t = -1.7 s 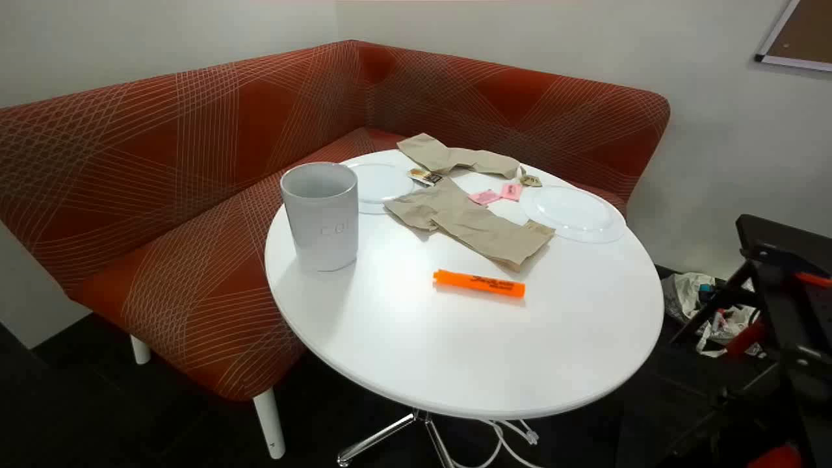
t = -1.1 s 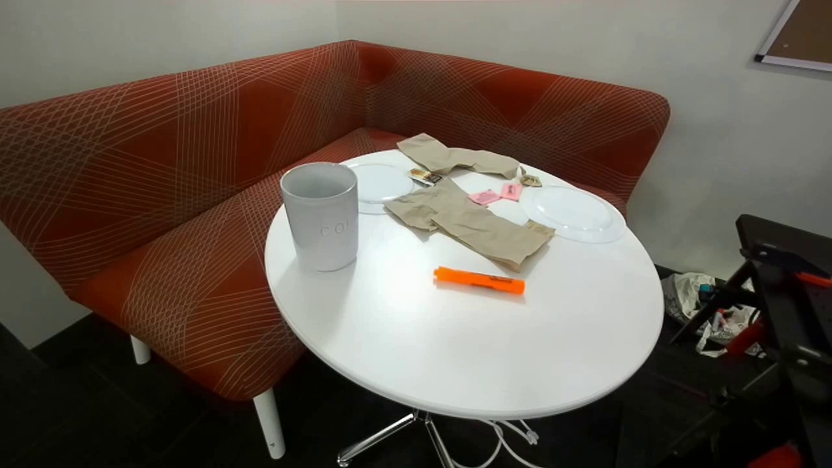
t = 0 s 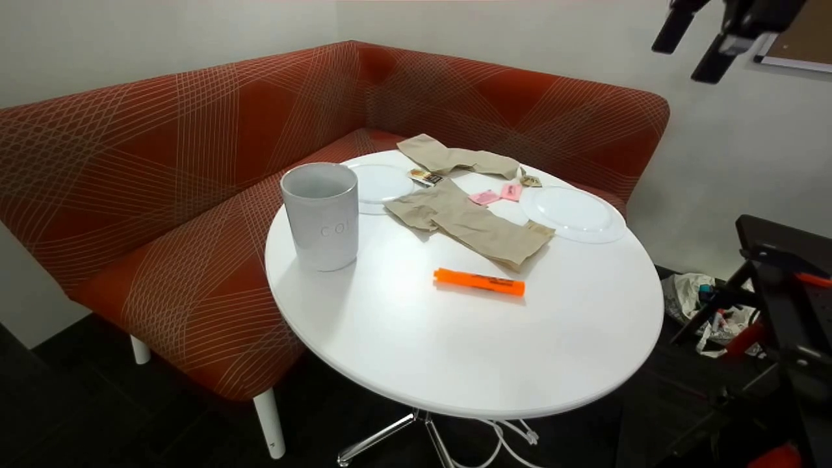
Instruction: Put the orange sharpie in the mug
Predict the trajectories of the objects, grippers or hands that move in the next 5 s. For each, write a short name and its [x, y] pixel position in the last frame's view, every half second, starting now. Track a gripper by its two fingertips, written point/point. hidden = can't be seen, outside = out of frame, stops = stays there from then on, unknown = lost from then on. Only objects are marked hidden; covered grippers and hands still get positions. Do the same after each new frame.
orange highlighter marker: [480, 282] [480, 282] [480, 282] [480, 282] [480, 282] [480, 282] [479, 274] [478, 267] [476, 253] [464, 200] [453, 147]
gripper: [659, 52]/[699, 79] [599, 136]/[624, 178] [552, 187]/[565, 232] [516, 221]/[525, 268] [495, 237]/[501, 285] [478, 246]/[482, 293] [470, 263]/[470, 301] [463, 278]/[462, 288] [459, 246]/[458, 255] [446, 159]/[445, 167] [424, 109]/[424, 117]

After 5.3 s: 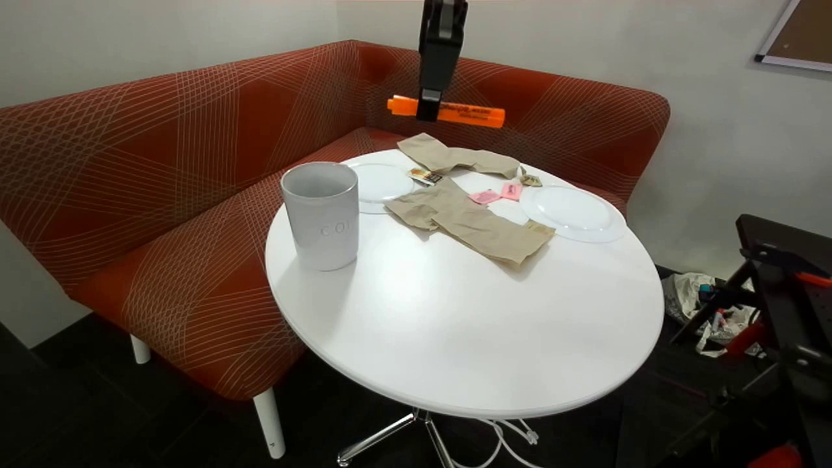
orange highlighter marker: [446, 112] [431, 138] [397, 155] [371, 126] [352, 108] [299, 61] [286, 64] [288, 71] [300, 93] [305, 114] [309, 141]
gripper: [424, 110]/[424, 118] [409, 139]/[410, 147] [374, 156]/[376, 163] [351, 124]/[354, 126] [332, 99]/[337, 99] [281, 56]/[284, 54] [270, 53]/[275, 57] [275, 64]/[280, 71] [291, 82]/[294, 90] [296, 109]/[299, 116] [300, 130]/[303, 137]

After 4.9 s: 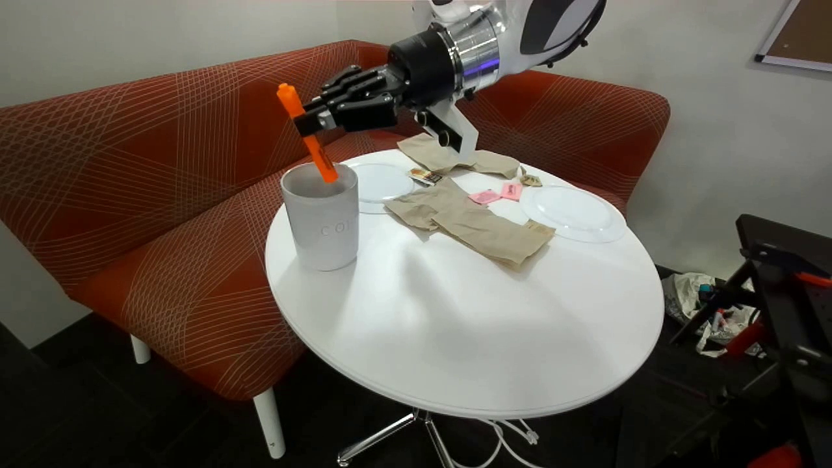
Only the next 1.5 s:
orange highlighter marker: [308, 133] [314, 196] [317, 217] [317, 217]
gripper: [299, 127]/[302, 134] [305, 143]/[311, 156] [311, 129]/[326, 158] [311, 125]/[327, 155]

